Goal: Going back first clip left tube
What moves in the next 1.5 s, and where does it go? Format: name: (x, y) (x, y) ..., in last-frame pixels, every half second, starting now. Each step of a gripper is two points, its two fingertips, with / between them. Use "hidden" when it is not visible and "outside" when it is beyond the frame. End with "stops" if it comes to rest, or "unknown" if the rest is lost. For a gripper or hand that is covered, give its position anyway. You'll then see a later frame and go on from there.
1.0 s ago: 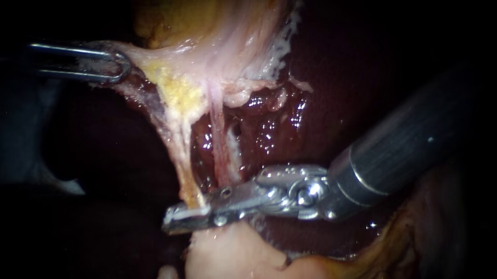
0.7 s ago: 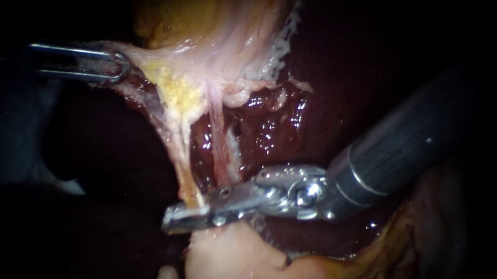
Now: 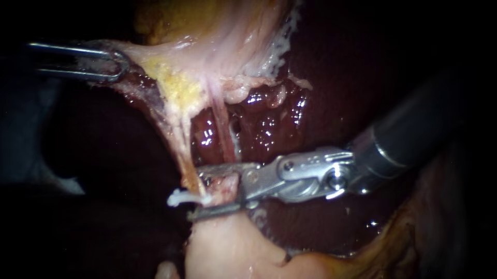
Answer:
gallbladder with attached tubes: (203, 60) (203, 60) (203, 60) (218, 63)
left gripper: (127, 63)/(125, 71) (126, 63)/(123, 71) (126, 63)/(123, 71) (153, 68)/(151, 76)
right gripper: (194, 172)/(189, 216) (268, 144)/(266, 194) (292, 132)/(290, 181) (295, 132)/(293, 182)

